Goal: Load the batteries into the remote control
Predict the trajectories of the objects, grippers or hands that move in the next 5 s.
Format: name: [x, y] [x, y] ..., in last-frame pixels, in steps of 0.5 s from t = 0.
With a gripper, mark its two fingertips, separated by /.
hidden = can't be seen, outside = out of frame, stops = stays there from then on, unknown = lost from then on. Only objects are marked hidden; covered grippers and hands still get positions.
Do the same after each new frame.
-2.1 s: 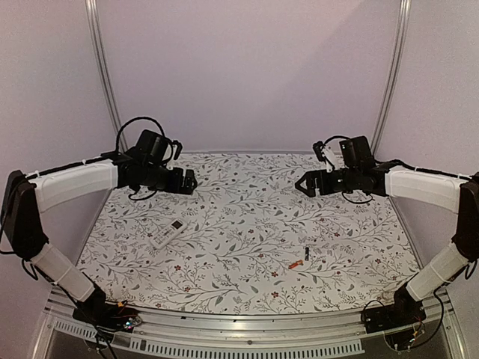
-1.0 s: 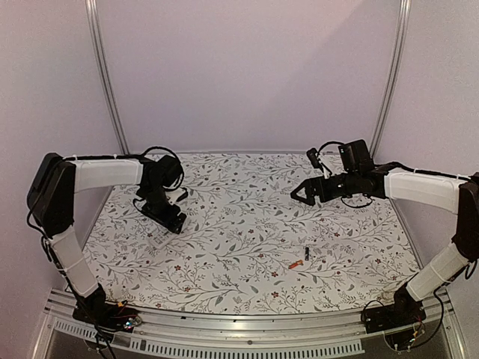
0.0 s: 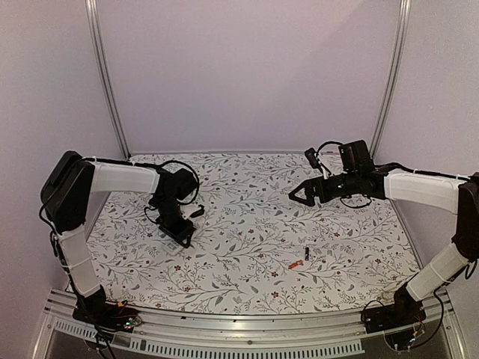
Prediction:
white remote control: [183, 238] [220, 241] [241, 252] [248, 269] [250, 266] [255, 245] [264, 217] [259, 211] [250, 212] stops
white battery cover: hidden hidden [235, 255] [241, 270] [244, 267] [249, 244] [257, 218] [251, 214] [242, 213] hidden hidden
left gripper: [186, 248]/[195, 230] [220, 248]/[223, 234] [238, 261]/[243, 246] [243, 279]/[253, 260] [242, 277]/[260, 256] [233, 249]/[243, 228] [220, 209]/[209, 188] [223, 211]/[211, 183] [246, 229]/[240, 203] [245, 226]/[241, 208] [244, 227]/[242, 211]
right gripper: [288, 197]/[290, 194] [279, 222]/[281, 206] [270, 252]/[271, 223] [269, 268]/[265, 243] [267, 267]/[266, 251] [270, 247]/[274, 234] [275, 216]/[281, 207] [269, 202]/[273, 198] [260, 199]/[265, 195] [259, 204]/[263, 200] [258, 211]/[261, 207]

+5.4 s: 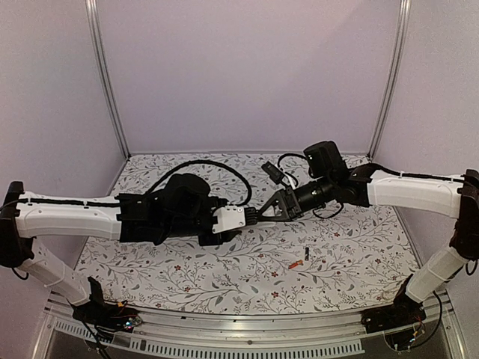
white remote control: [249, 217] [250, 216] [250, 215] [251, 213] [252, 212] [252, 211] [253, 210] stops
left gripper: [243, 229]/[242, 214] [244, 225]/[243, 211] [245, 221]/[244, 209] [246, 217]/[245, 206] [247, 214]/[246, 204] [248, 210]/[247, 201] [249, 206]/[248, 199] [250, 202]/[249, 196] [251, 198]/[250, 194] stops
right gripper: [257, 218]/[260, 212] [257, 216]/[260, 211] [257, 215]/[260, 210] [258, 213]/[261, 208] [258, 212]/[261, 207] [258, 210]/[261, 206] [258, 209]/[262, 204] [259, 207]/[262, 203] stops

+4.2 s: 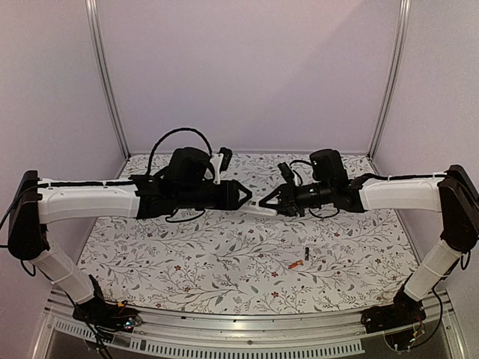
white remote control: [254, 207] [255, 207] [255, 207] [255, 207] [255, 207] [255, 207] [255, 206] [255, 206] [253, 216] [250, 236] [251, 239]
white battery cover: [249, 204] [249, 204] [249, 204] [249, 204] [249, 204] [249, 204] [249, 204] [249, 203] [246, 214] [243, 237] [244, 241]
left gripper: [251, 197]/[251, 193] [251, 197]/[251, 194] [251, 198]/[250, 194] [251, 198]/[250, 195] [251, 199]/[250, 196] [251, 200]/[250, 196] [251, 200]/[250, 197] [250, 198]/[249, 195] [244, 206]/[241, 197] [237, 233]/[231, 215] [238, 247]/[237, 231]
right gripper: [259, 205]/[263, 201] [259, 205]/[263, 201] [259, 205]/[263, 201] [259, 205]/[263, 201] [259, 204]/[263, 201] [260, 204]/[263, 201] [260, 204]/[263, 201] [259, 204]/[263, 200] [258, 213]/[262, 209] [257, 233]/[263, 227] [261, 237]/[267, 230]

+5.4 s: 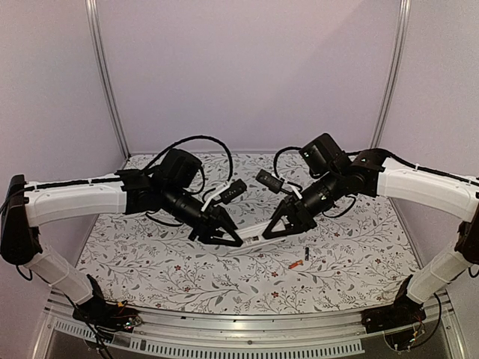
white remote control: [254, 237] [257, 218] [258, 174] [262, 167] [261, 175] [258, 200] [253, 218] [250, 221] stops
white battery cover: [247, 240] [252, 223] [255, 179] [260, 172] [260, 179] [257, 205] [251, 223] [248, 227] [247, 228] hidden hidden
left gripper: [242, 244]/[239, 232] [245, 230]/[243, 221] [251, 192]/[247, 186] [257, 185]/[253, 180] [253, 189]/[247, 178] [239, 209]/[228, 177] [242, 236]/[236, 204] [249, 243]/[241, 212] [250, 242]/[244, 216] [250, 242]/[245, 220] [247, 237]/[244, 221]
right gripper: [263, 236]/[269, 228] [278, 188]/[280, 180] [271, 161]/[276, 157] [261, 153]/[266, 149] [258, 159]/[263, 156] [253, 185]/[258, 181] [247, 204]/[251, 200] [242, 207]/[247, 203] stops

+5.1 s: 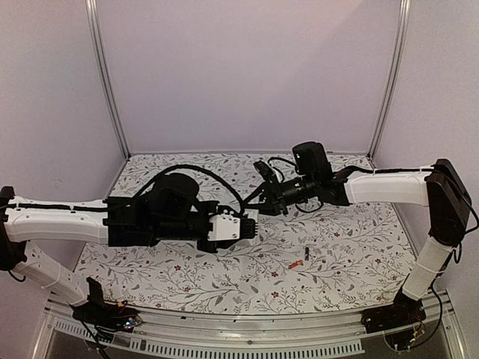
white remote control: [248, 221] [250, 220] [254, 214] [256, 210] [257, 209] [263, 211] [282, 213] [304, 214] [319, 211] [331, 213] [334, 218]
white battery cover: hidden hidden [253, 215] [253, 215] [254, 214] [249, 215] [237, 226] [231, 240] stops
left gripper: [246, 236]/[244, 221] [248, 235]/[245, 220] [253, 225]/[247, 210] [259, 215]/[251, 204] [259, 214]/[254, 205] [252, 214]/[250, 207] [238, 225]/[242, 217] [231, 242]/[239, 230] [257, 246]/[263, 237] [285, 258]/[292, 250] [293, 266]/[300, 258]
right gripper: [242, 206]/[246, 201] [242, 204]/[247, 200] [249, 200]/[253, 197] [252, 196]/[257, 193] [253, 195]/[258, 192] [260, 197]/[265, 194] [282, 199]/[287, 196] [306, 199]/[310, 196] [322, 196]/[327, 193] [334, 199]/[338, 196] [336, 204]/[341, 201]

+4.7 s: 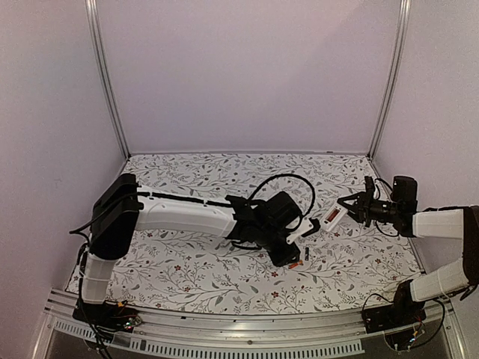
white remote control: [335, 215] [334, 220] [334, 224] [326, 224] [299, 229] [283, 228] [276, 229] [274, 230] stops
orange battery: [296, 264] [296, 264] [296, 264] [277, 258] [265, 233] [265, 232] [269, 230] stops
left gripper: [293, 264]/[300, 256] [293, 267]/[300, 259] [292, 267]/[299, 260] [274, 262]/[279, 257] [261, 239]/[264, 234] [262, 238]/[264, 232] [266, 237]/[268, 231] [267, 237]/[269, 230] [267, 237]/[270, 229] stops
right gripper: [337, 201]/[341, 199] [336, 206]/[341, 203] [336, 209]/[341, 206] [328, 209]/[333, 206] [300, 213]/[305, 210] [283, 212]/[288, 209] [276, 214]/[280, 211] [275, 213]/[279, 210] [274, 215]/[278, 212] stops

